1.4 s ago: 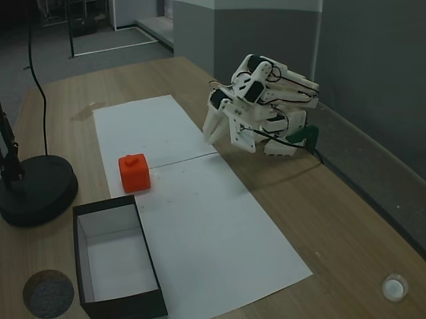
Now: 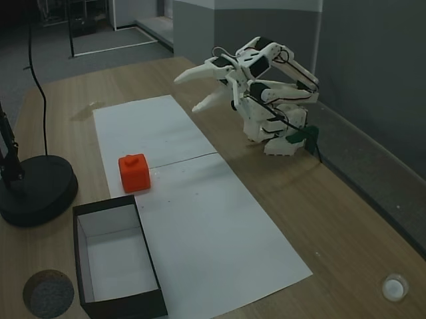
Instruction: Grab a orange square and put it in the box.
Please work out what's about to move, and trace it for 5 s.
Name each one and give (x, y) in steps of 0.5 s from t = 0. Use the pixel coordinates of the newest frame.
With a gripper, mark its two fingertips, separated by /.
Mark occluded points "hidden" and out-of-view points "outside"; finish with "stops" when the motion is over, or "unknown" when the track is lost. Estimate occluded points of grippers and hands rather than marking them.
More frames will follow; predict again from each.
orange cube: (134, 173) (134, 173) (134, 173) (134, 173) (137, 172) (142, 153) (138, 151) (122, 202) (125, 250) (124, 270) (120, 267)
white robot gripper: (175, 82)/(193, 111) (143, 116)/(179, 132) (118, 145)/(166, 152) (109, 163)/(157, 168) (116, 172)/(153, 176) (130, 152)/(157, 153) (128, 147)/(158, 146) (113, 200)/(142, 197) (98, 204)/(135, 207) (116, 130)/(137, 135) (160, 64)/(165, 68)

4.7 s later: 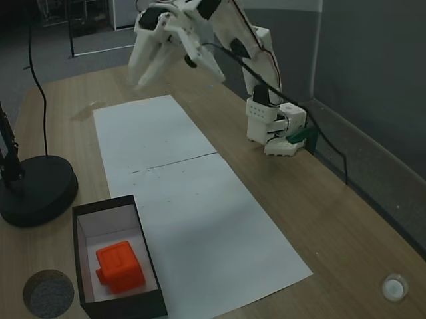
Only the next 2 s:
white robot gripper: (132, 84)/(139, 88) (179, 51)/(183, 55) (226, 17)/(227, 22) (223, 32)/(224, 37) (220, 47)/(220, 52)

